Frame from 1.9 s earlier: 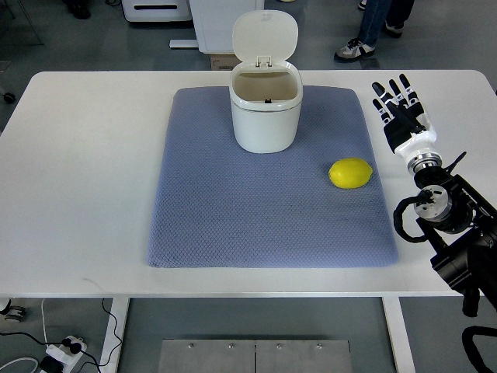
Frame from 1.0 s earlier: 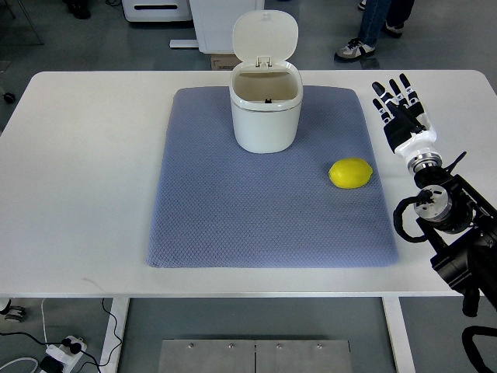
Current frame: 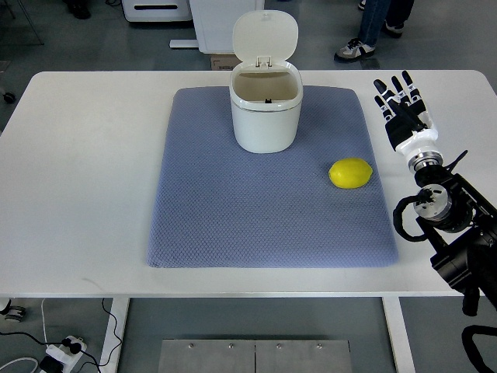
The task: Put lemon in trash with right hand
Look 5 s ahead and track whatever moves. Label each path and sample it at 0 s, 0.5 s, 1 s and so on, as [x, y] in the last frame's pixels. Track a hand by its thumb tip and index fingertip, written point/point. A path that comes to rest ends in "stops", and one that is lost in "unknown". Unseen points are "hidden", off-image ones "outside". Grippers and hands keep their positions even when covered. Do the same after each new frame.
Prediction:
black and white robot hand: [376, 81]/[405, 72] [364, 88]/[394, 69] [350, 102]/[378, 57] [361, 107]/[380, 58] [379, 112]/[384, 59] [383, 119]/[382, 62] [382, 132]/[369, 75] [381, 144]/[356, 88] [369, 166]/[336, 115] [359, 181]/[322, 133] [353, 184]/[319, 140]

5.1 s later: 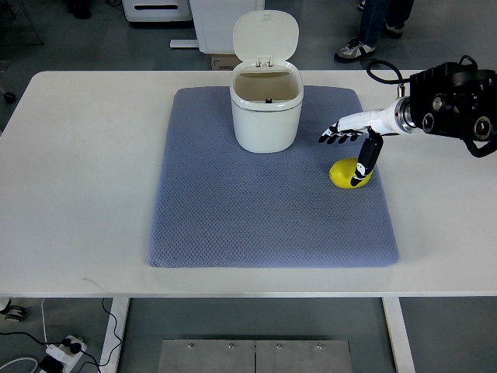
yellow lemon: [350, 173] [350, 173] [350, 173] [350, 155] [350, 111] [320, 63] [288, 50] [273, 61] [269, 67] hidden hidden
black and white robot hand: [353, 184]/[319, 141] [351, 188]/[324, 158] [350, 187]/[326, 163] [348, 169]/[331, 150] [346, 125]/[330, 104] [313, 76]/[300, 52] [279, 62]/[269, 37] [261, 70]/[254, 46] [257, 76]/[251, 52] [258, 82]/[252, 53] [259, 89]/[254, 53]

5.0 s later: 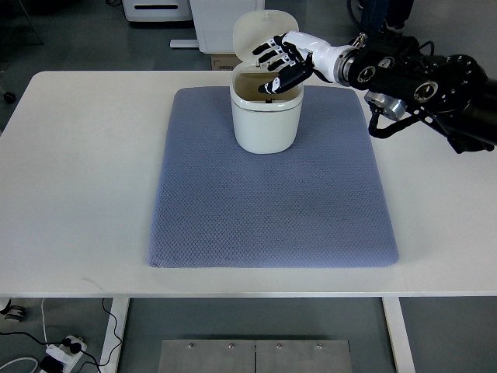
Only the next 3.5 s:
black and white robot hand: [259, 89]/[254, 53] [268, 78]/[257, 63] [308, 60]/[295, 49] [335, 72]/[349, 26] [340, 78]/[365, 22] [347, 70]/[376, 31] [374, 61]/[405, 44] [385, 58]/[412, 53]

